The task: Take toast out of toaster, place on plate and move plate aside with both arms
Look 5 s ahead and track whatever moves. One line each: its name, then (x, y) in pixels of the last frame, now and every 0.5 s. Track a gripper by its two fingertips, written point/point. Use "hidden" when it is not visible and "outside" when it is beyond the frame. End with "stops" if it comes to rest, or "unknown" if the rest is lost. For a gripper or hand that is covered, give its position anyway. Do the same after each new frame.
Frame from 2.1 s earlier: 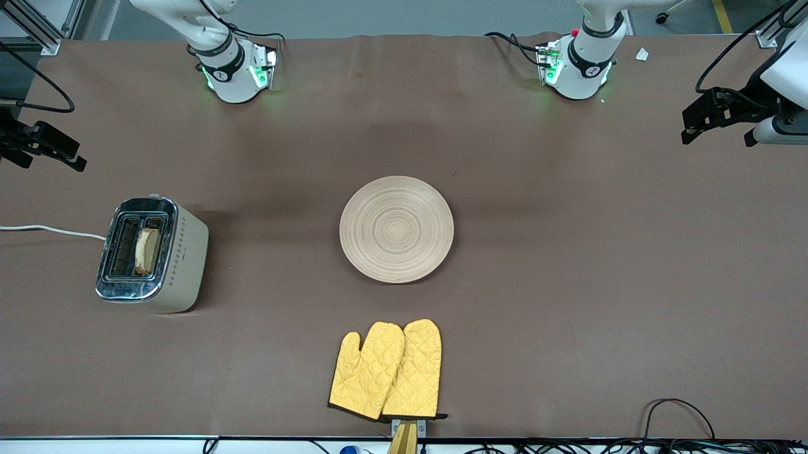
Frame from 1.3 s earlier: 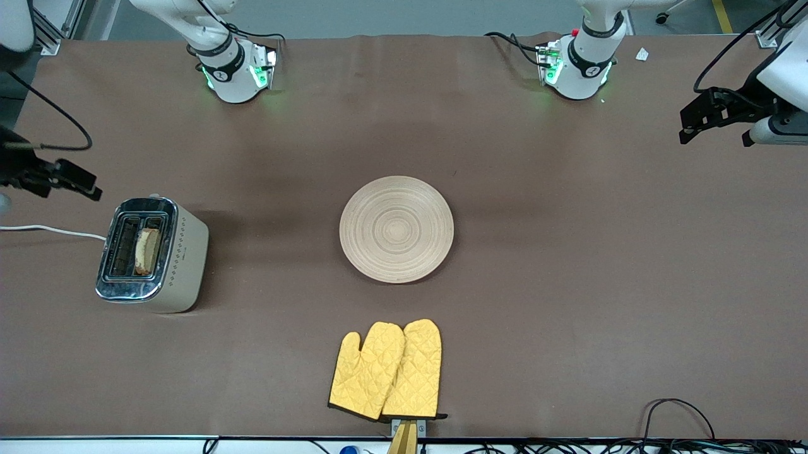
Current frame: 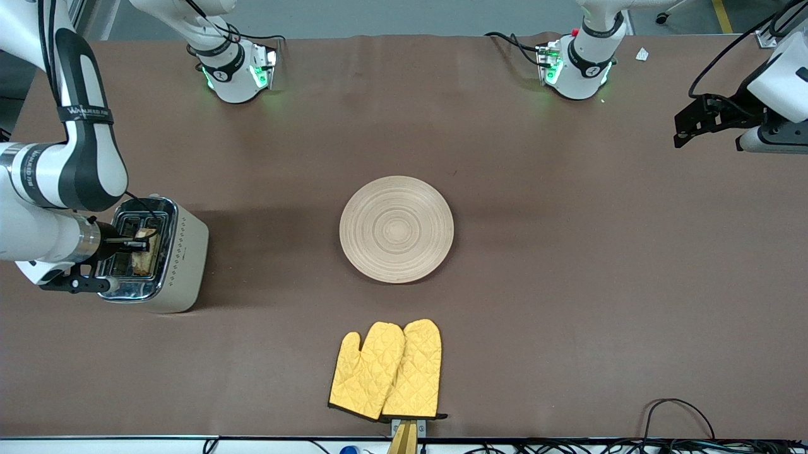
slice of toast: (151, 253) (144, 252) (149, 230) (269, 224) (366, 221) (403, 211) (385, 198) stops
robot's left gripper: (678, 143)/(735, 146) (678, 143)/(735, 146) (679, 143)/(735, 146) (678, 145)/(734, 148) (678, 145)/(734, 148) (671, 150)/(726, 153) (638, 184)/(687, 189) (593, 206)/(634, 213) (535, 233)/(565, 238) (491, 250)/(509, 258) (458, 262)/(468, 270)
robot's right gripper: (135, 246)/(146, 247) (129, 245)/(132, 245) (133, 214)/(137, 213) (257, 205)/(260, 205) (375, 204)/(377, 204) (398, 206)/(402, 206) (372, 219)/(397, 221) (287, 250)/(323, 253) (167, 250)/(207, 250) (90, 206)/(135, 205) (32, 161)/(86, 160)

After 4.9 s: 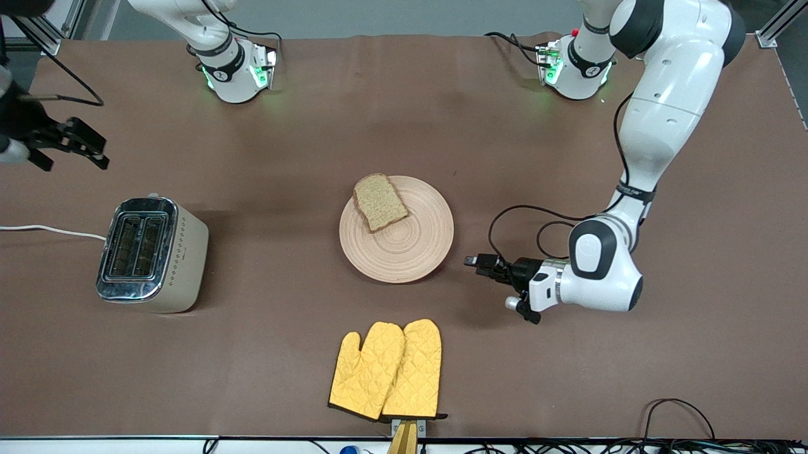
slice of toast: (380, 202) (380, 202) (380, 202) (380, 202) (372, 208) (374, 234) (421, 262) (491, 287) (540, 284) (559, 275) (562, 274)
round wooden plate: (396, 228) (396, 228) (396, 228) (396, 228) (392, 228) (401, 250) (453, 275) (530, 296) (579, 290) (595, 279) (596, 278)
robot's left gripper: (464, 261)/(475, 269) (447, 257)/(455, 264) (438, 257)/(445, 262) (436, 255)/(442, 260) (432, 253)/(434, 255) (435, 262)/(437, 264) (497, 299)/(499, 300) (596, 309)/(597, 310) (639, 290)/(640, 292) (651, 278)/(651, 279) (654, 276)/(657, 281)
robot's right gripper: (52, 167)/(104, 166) (5, 151)/(59, 153) (13, 151)/(64, 152) (17, 152)/(69, 152) stops

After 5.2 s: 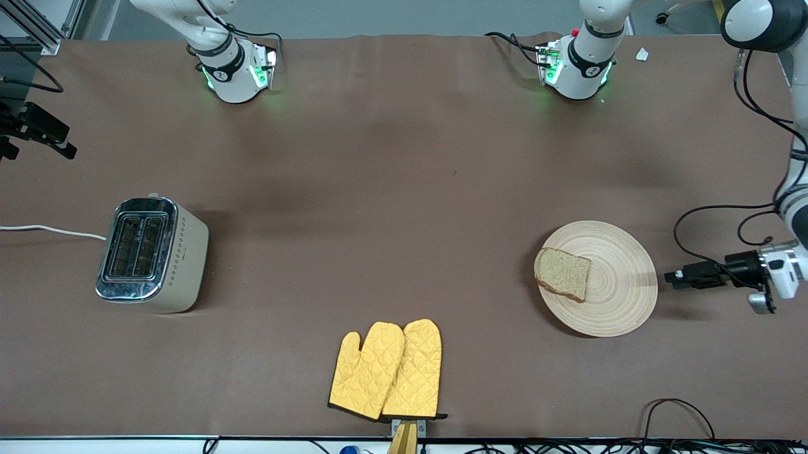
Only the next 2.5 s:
robot's left gripper: (668, 280)/(676, 287) (684, 291)/(711, 299) (665, 251)/(708, 257) (649, 195)/(700, 197) (672, 160)/(724, 161) (670, 123)/(724, 123)

